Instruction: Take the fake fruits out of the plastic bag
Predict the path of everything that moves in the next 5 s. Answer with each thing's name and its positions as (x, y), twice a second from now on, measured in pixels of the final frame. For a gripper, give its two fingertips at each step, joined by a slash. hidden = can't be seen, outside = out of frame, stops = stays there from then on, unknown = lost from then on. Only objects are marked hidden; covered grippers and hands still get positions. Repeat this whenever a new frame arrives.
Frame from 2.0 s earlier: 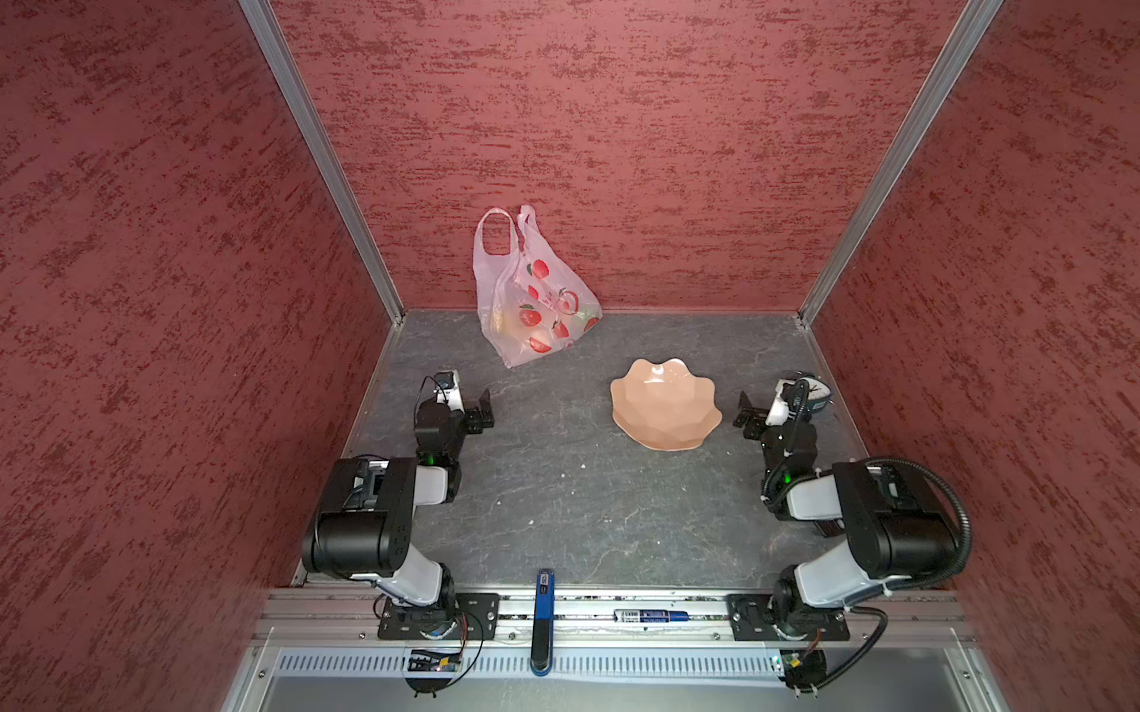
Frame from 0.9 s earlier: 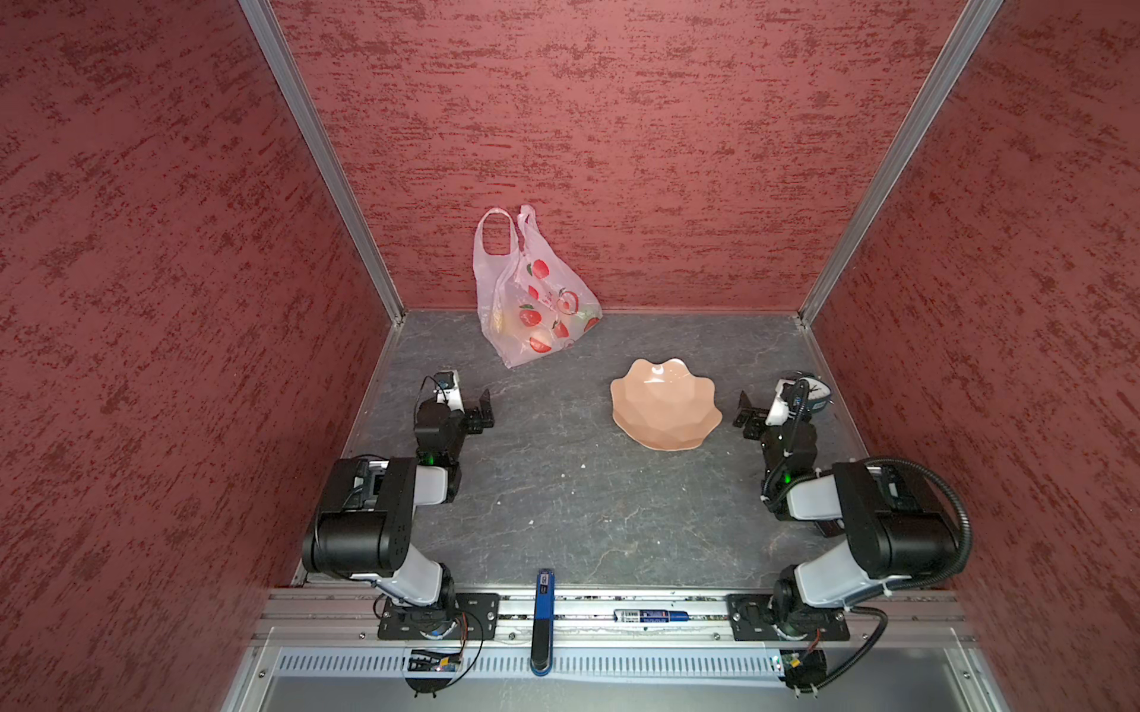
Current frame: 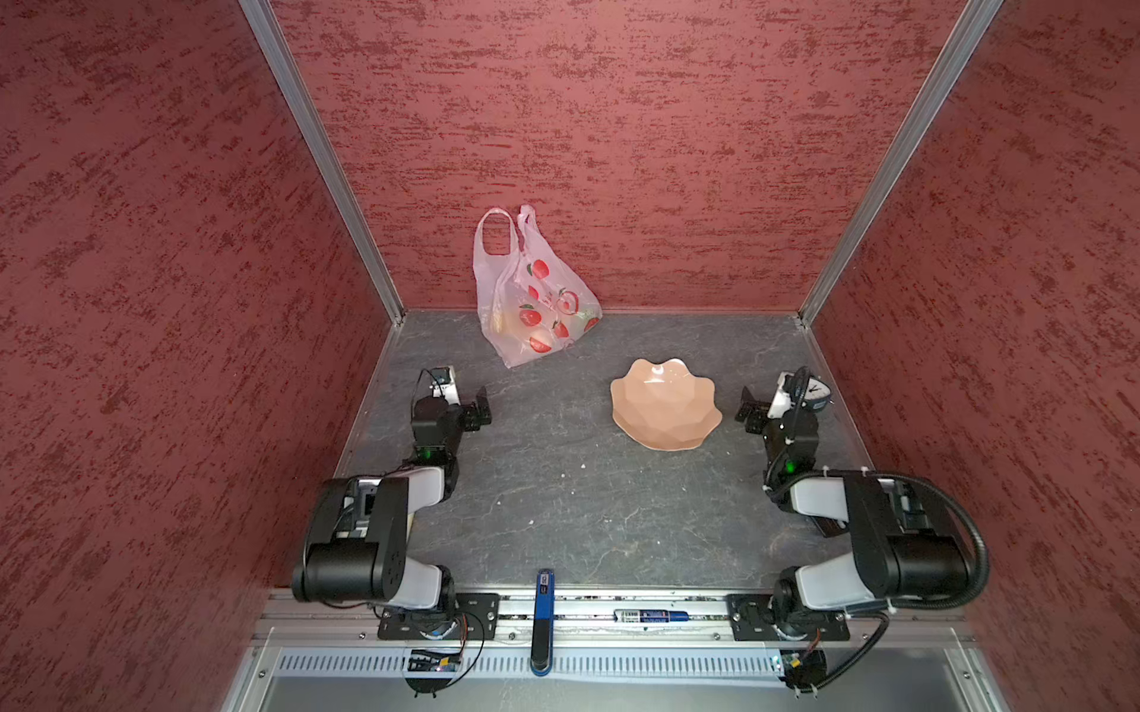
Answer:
peach scalloped bowl: (666, 404) (666, 404) (666, 404) (666, 404) (665, 406) (662, 410) (663, 434) (664, 472) stops
robot's left gripper: (441, 391)/(483, 387) (400, 379)/(428, 355) (440, 380)/(474, 355) (463, 400)/(495, 376) (480, 402)/(513, 380) (483, 403)/(515, 381) (491, 395)/(523, 375) (499, 379)/(529, 359) (497, 365)/(526, 344) (494, 345)/(524, 325) (493, 321)/(524, 308)
robot's right gripper: (746, 388)/(790, 396) (781, 343)/(825, 365) (739, 377)/(777, 398) (711, 392)/(741, 405) (705, 414)/(719, 419) (702, 413)/(704, 414) (712, 448)/(713, 449) (709, 485)/(713, 487) (702, 486)/(714, 493) (698, 467)/(726, 482) (708, 409)/(741, 425)

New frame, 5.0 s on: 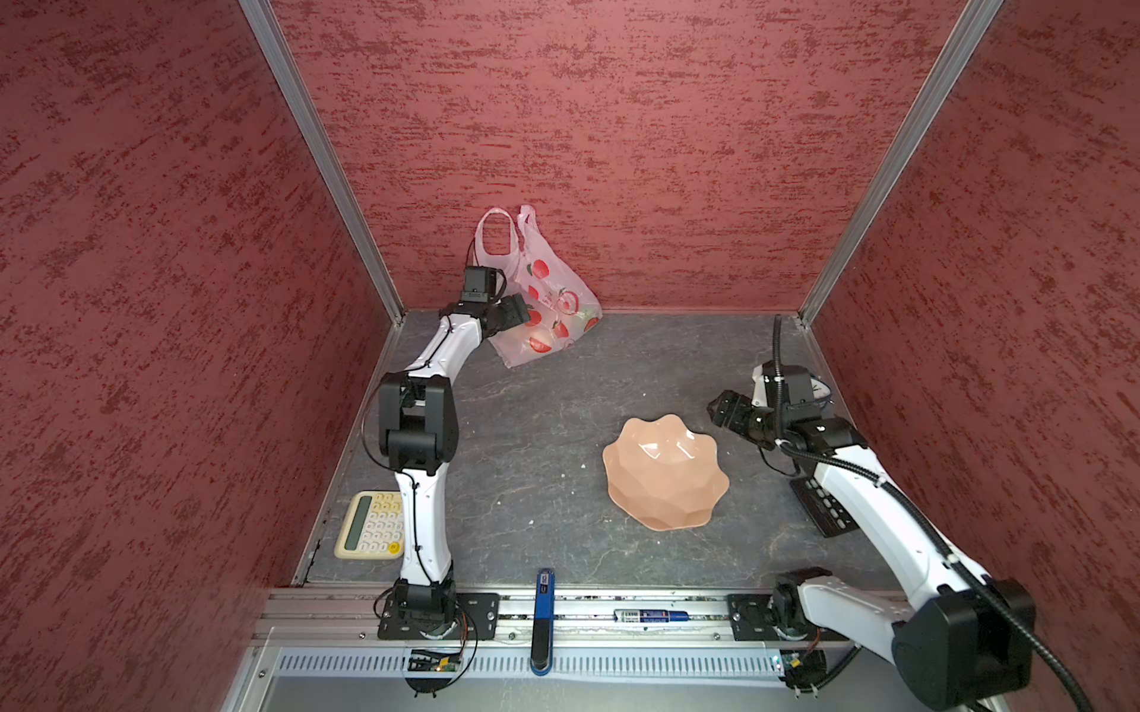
pink plastic bag with fruit print: (531, 303) (532, 302) (535, 305) (536, 332) (549, 385) (526, 391) (519, 394) (520, 396) stops
robot's left gripper: (494, 321)/(525, 308) (501, 318)/(521, 311) (510, 321)/(512, 321) (510, 367)/(511, 367) (507, 415)/(509, 414) (479, 421)/(480, 421) (467, 417)/(476, 414) (453, 423)/(476, 411) (453, 391)/(479, 374) (474, 341)/(501, 323) (494, 335)/(522, 321)
robot's right gripper: (708, 407)/(742, 423) (706, 399)/(738, 414) (703, 396)/(733, 410) (695, 393)/(723, 406) (686, 390)/(712, 401) (657, 388)/(685, 394) (611, 376)/(641, 375) (562, 347)/(592, 340) (540, 349)/(567, 340) (546, 357)/(553, 354) (545, 365)/(550, 363)

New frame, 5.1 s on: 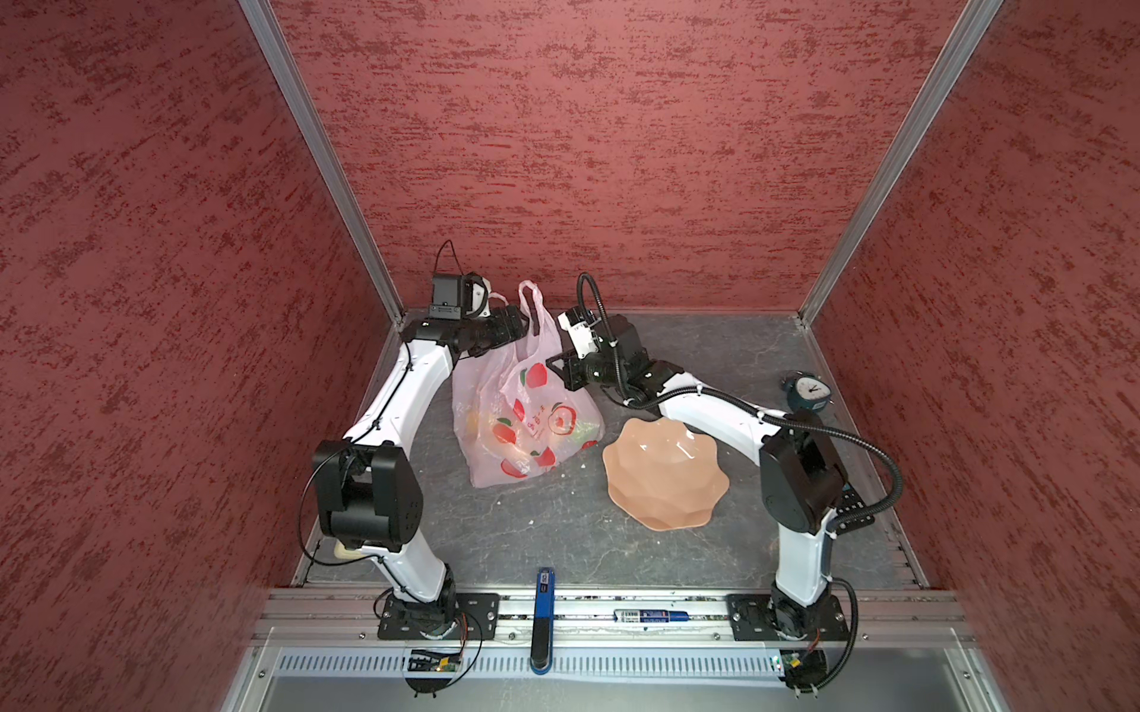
pink plastic bag with fruit print: (522, 404) (524, 404) (524, 406) (528, 412) (531, 423) (533, 436) stops
robot's left gripper: (499, 335)/(528, 322) (505, 335)/(523, 328) (513, 334)/(513, 334) (504, 368)/(504, 368) (463, 442)/(463, 442) (456, 485)/(456, 485) (450, 495)/(468, 472) (435, 404)/(474, 376) (478, 367)/(524, 355) (475, 439)/(513, 433) (475, 428)/(503, 423)
robot's right gripper: (546, 363)/(550, 362) (549, 371)/(553, 369) (551, 371)/(554, 370) (555, 378)/(559, 376) (567, 396)/(571, 394) (588, 426)/(591, 424) stops

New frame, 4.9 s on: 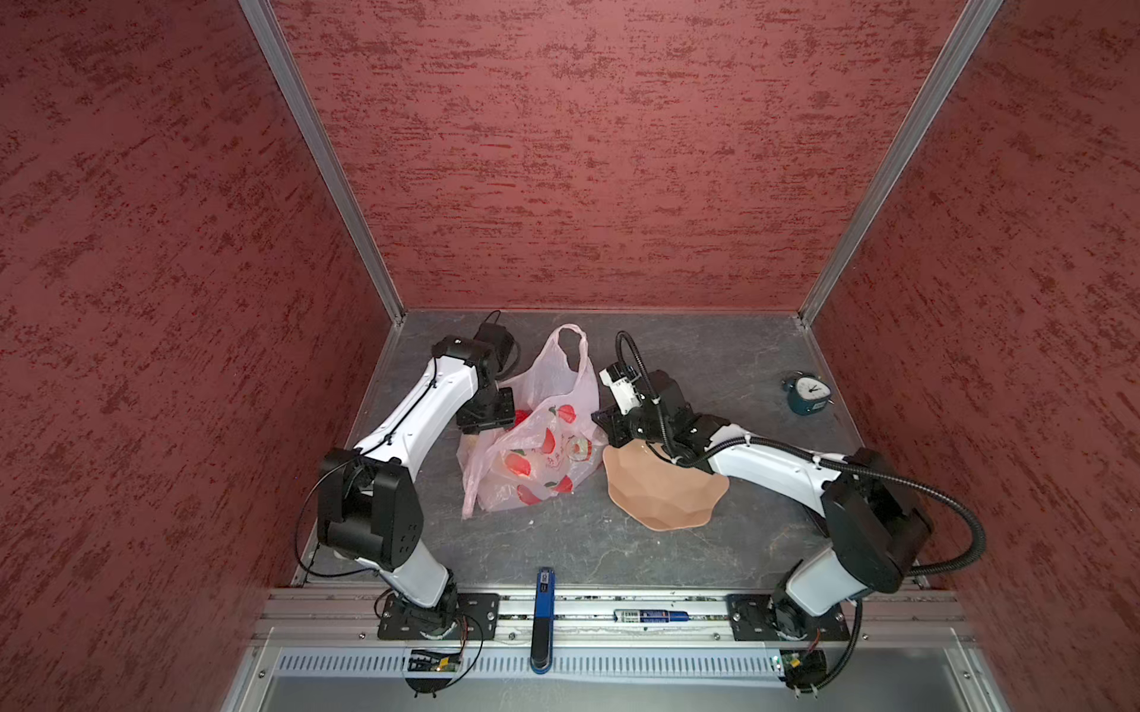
pink plastic bag with fruit print: (533, 438) (531, 436) (531, 438) (522, 420) (508, 408) (511, 423) (514, 438) (517, 454) (526, 468) stops
round beige fake fruit: hidden hidden hidden hidden (517, 431) (519, 438) (522, 445) (525, 452) (529, 455) (529, 453) hidden
red fake fruit: (515, 422) (515, 422) (515, 422) (506, 408) (502, 401) (503, 407) (505, 414) (506, 420) hidden hidden hidden
robot's left gripper: (481, 431)/(504, 427) (472, 417)/(499, 411) (482, 416)/(494, 413) (467, 377)/(468, 377) (487, 390)/(488, 390) (501, 425)/(502, 425) (512, 420)/(513, 420) (494, 444)/(494, 444) (484, 476)/(484, 476) (495, 475)/(495, 475) (508, 473)/(508, 473)
robot's right gripper: (591, 419)/(594, 417) (591, 419)/(594, 417) (591, 419)/(594, 417) (580, 408)/(584, 406) (577, 385)/(592, 378) (614, 401)/(630, 395) (556, 398)/(565, 392) (520, 454)/(527, 449) (544, 493)/(551, 488) (535, 473)/(556, 461) (513, 450)/(544, 437)

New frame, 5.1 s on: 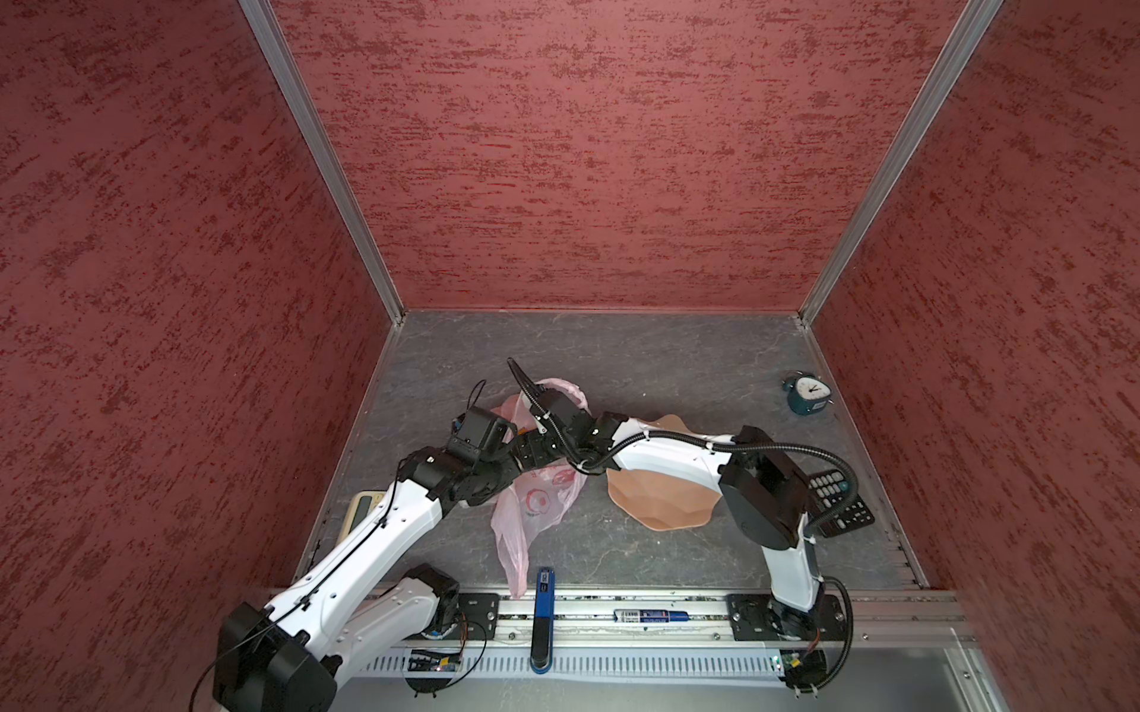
pink plastic bag with fruit print: (534, 466) (536, 461) (536, 461) (535, 461) (530, 456) (522, 446) stops
round beige fake fruit: hidden hidden hidden hidden (531, 447) (537, 438) (553, 425) (622, 432) (665, 456) (670, 467) (668, 472)
robot's left gripper: (508, 473)/(508, 473) (507, 472)/(508, 472) (508, 471)/(509, 471) (510, 470)/(511, 470) (503, 459)/(503, 459) (500, 440)/(500, 440) (503, 433)/(503, 433) stops
robot's right gripper: (515, 449)/(546, 437) (517, 447)/(550, 436) (521, 451)/(553, 442) (523, 448)/(550, 441) (524, 443)/(549, 435) (525, 443)/(548, 433) (536, 429)/(558, 417) (618, 424)/(643, 418) (658, 455)/(683, 455) (661, 468)/(686, 469) (649, 471)/(689, 471)

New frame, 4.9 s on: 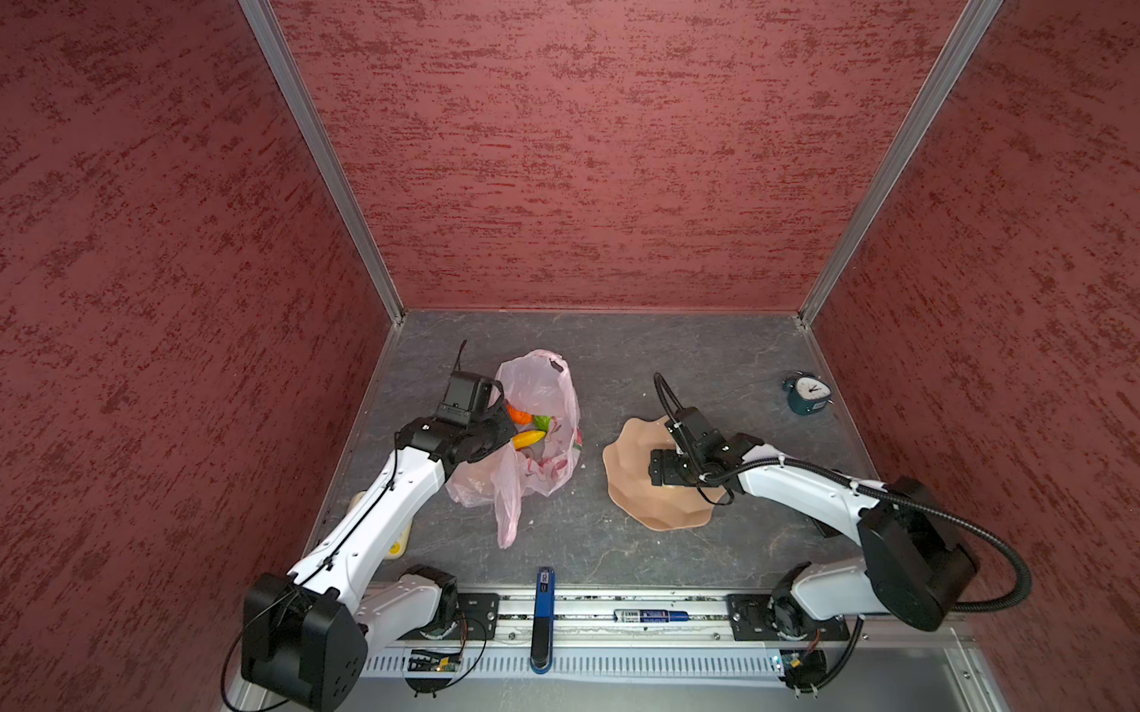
robot's left gripper: (506, 429)/(506, 428) (503, 449)/(504, 449) (514, 451)/(514, 451) (510, 457)/(510, 456) (514, 455)/(514, 455) (513, 454)/(513, 454) (513, 448)/(513, 447) stops
robot's right gripper: (650, 471)/(689, 472) (628, 421)/(662, 417) (541, 442)/(562, 430) (524, 451)/(542, 444) (505, 426)/(526, 419) (521, 407)/(549, 399) (528, 409)/(561, 401) (530, 412)/(563, 403) (534, 409)/(557, 404) (538, 414)/(556, 410) (523, 407)/(554, 398)

